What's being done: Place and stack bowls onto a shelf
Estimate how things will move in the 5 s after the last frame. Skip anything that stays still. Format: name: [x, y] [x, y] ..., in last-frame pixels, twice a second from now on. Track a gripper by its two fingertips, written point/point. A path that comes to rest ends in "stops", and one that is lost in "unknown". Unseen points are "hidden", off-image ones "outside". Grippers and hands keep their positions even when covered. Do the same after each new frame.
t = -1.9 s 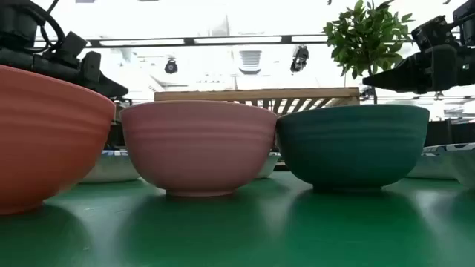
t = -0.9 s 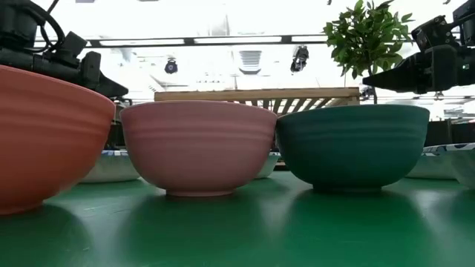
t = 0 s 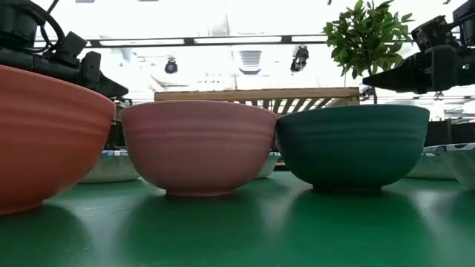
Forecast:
robot's left gripper: [123, 92]/[125, 91] [123, 92]/[125, 91] [123, 92]/[125, 91] [123, 92]/[125, 91] [124, 89]/[126, 88] [126, 77]/[127, 74] [128, 19]/[127, 15] [140, 30]/[141, 25] [94, 73]/[92, 69] [94, 122]/[86, 122] [97, 157]/[93, 159]
robot's right gripper: [363, 93]/[363, 93] [363, 93]/[363, 93] [363, 93]/[363, 93] [363, 93]/[363, 93] [362, 90]/[362, 90] [360, 74]/[360, 74] [363, 22]/[363, 22] [362, 10]/[362, 10] stops

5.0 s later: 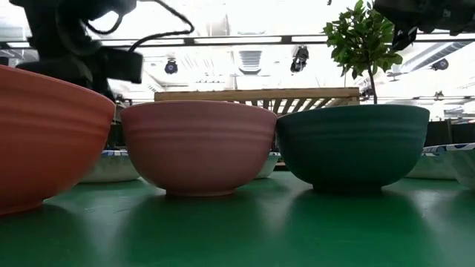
white paper bowl with blue pattern: [104, 166] [104, 165] [117, 103] [175, 36] [214, 48] [217, 78] [217, 83] [217, 88] stops
robot's left gripper: [97, 157]/[93, 159] [93, 164]/[92, 164] [103, 99]/[103, 99] outside [217, 40]/[217, 40] [220, 81]/[220, 81] [218, 76]/[219, 77] [217, 34]/[220, 30] outside outside [167, 15]/[165, 7]
robot's right gripper: [362, 14]/[362, 14] [362, 15]/[362, 15] [362, 15]/[362, 15] [362, 18]/[362, 18] [362, 19]/[362, 20] [362, 30]/[362, 30] [363, 30]/[362, 30] [370, 23]/[370, 24] [368, 11]/[368, 11] [333, 2]/[333, 2] [290, 8]/[290, 8]

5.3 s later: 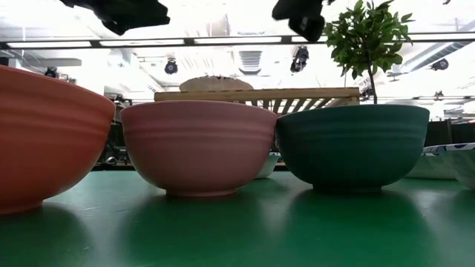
dark green bowl: [353, 147] [353, 147] [353, 147] [353, 147] [353, 147] [353, 147] [353, 147] [340, 147] [334, 87] [316, 67] [294, 60]
pink bowl: [198, 148] [198, 148] [198, 148] [198, 148] [198, 148] [198, 148] [198, 148] [181, 149] [170, 150] stops
orange bowl: [39, 138] [39, 138] [39, 138] [39, 138] [39, 138] [39, 138] [39, 138] [32, 137] stops
robot's right gripper: [267, 14]/[267, 14] [281, 56]/[281, 57] [298, 78]/[298, 78] [280, 77]/[280, 77] [277, 74]/[275, 81] [287, 112]/[282, 116] [295, 138]/[289, 138] [295, 141]/[294, 141] [305, 93]/[305, 93] [276, 12]/[276, 12] [301, 51]/[301, 51]

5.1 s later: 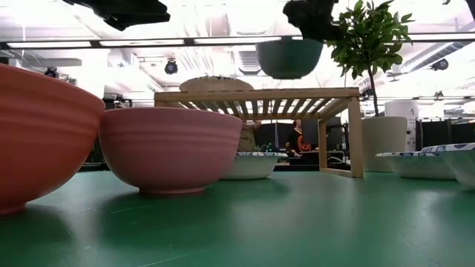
dark green bowl: [289, 59] [292, 78] [290, 79] stops
robot's right gripper: [305, 56]/[306, 56] [308, 70]/[309, 70] [304, 78]/[305, 78] [300, 63]/[306, 65] [293, 30]/[298, 34] outside outside [263, 49]/[262, 52] [254, 102]/[251, 100] [258, 145]/[254, 139] [260, 164]/[257, 157]

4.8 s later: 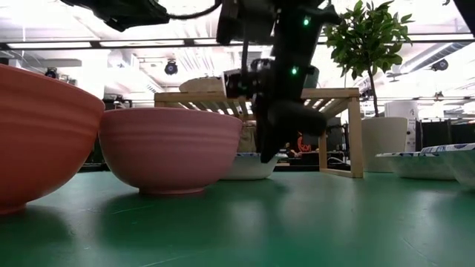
white paper bowl with blue pattern: [243, 165] [246, 161] [251, 136] [226, 31] [191, 10] [188, 8] [197, 10] [204, 9] [211, 56] [215, 62] [218, 67]
robot's left gripper: [166, 17]/[163, 11] [166, 17]/[163, 11] [166, 17]/[163, 11] [167, 15]/[164, 9] [160, 1]/outside [143, 13]/[140, 4] [134, 28]/[135, 22] [128, 38]/[130, 32] stops
robot's right gripper: [260, 161]/[256, 155] [260, 159]/[259, 158] [272, 121]/[271, 121] outside outside outside outside outside [226, 40]/[226, 40] [227, 52]/[227, 48] [234, 61]/[237, 56]

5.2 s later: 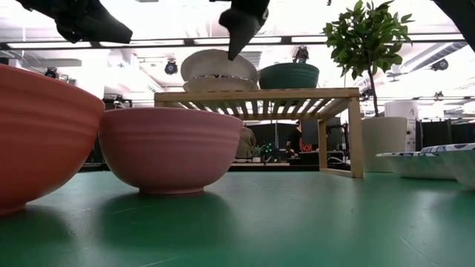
white paper bowl with blue pattern: [220, 70] [219, 71] [219, 72] [220, 79] [220, 84] stops
robot's left gripper: [128, 38]/[130, 33] [128, 38]/[130, 33] [128, 38]/[130, 33] [128, 38]/[130, 33] [128, 38]/[130, 33] [137, 16]/[136, 6] outside [201, 3]/outside [200, 75]/[195, 54] [199, 122]/[199, 109] [204, 136]/[205, 131]
robot's right gripper: [230, 56]/[235, 51] [214, 32]/[218, 31] [218, 59]/[218, 59] [198, 46]/[198, 46] [200, 49]/[200, 49] outside outside outside outside stops

